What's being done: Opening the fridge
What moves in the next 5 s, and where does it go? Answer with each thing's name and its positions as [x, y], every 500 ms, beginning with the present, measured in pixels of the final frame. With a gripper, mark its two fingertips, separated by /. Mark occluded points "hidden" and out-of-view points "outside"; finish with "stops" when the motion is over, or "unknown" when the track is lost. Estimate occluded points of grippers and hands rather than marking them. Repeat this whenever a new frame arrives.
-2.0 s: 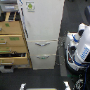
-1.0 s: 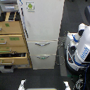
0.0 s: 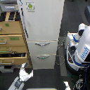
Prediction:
robot's right gripper: [27, 65]/[32, 70] [25, 58]/[31, 63] [24, 54]/[30, 58] [23, 45]/[29, 47] [21, 35]/[28, 36] [21, 31]/[28, 31] [20, 27]/[27, 27] [20, 25]/[26, 25] [21, 25]/[26, 25] [22, 26]/[25, 26] [23, 27]/[24, 27]

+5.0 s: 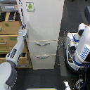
white fridge door: [42, 19] [41, 20] [39, 23] [40, 24] [40, 25] [41, 26] [42, 28] [45, 30] [47, 31] [48, 32] [57, 33]
robot's right gripper: [23, 27]/[24, 27] [24, 31]/[25, 31] [22, 37]/[23, 38] [18, 36]/[18, 36] [11, 43]/[12, 46] [9, 63]/[12, 66] [21, 71]/[25, 75] [27, 62]/[32, 65] [28, 53]/[33, 55] [33, 46]/[38, 48] [42, 40]/[48, 43]

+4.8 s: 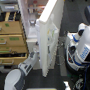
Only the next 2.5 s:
white fridge door: [49, 32] [68, 34] [77, 29] [79, 27] [78, 29] [76, 30]
robot's right gripper: [37, 42]/[42, 44] [52, 40]/[57, 45] [63, 48]/[67, 57] [76, 57]/[80, 68] [77, 61]/[81, 74] [53, 61]/[58, 71]

